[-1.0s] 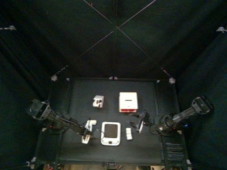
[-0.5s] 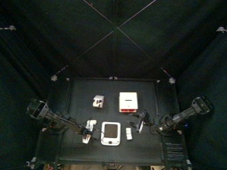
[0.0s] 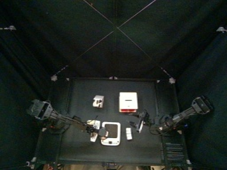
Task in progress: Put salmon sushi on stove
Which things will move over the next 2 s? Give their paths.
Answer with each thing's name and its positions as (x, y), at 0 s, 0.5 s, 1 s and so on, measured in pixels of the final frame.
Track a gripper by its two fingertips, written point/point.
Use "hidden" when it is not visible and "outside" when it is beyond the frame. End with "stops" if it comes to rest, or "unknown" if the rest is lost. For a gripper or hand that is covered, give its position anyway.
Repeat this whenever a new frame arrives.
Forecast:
salmon sushi: (105, 135) (111, 132) stops
left gripper: (105, 138)/(107, 131) (112, 135)/(113, 128) stops

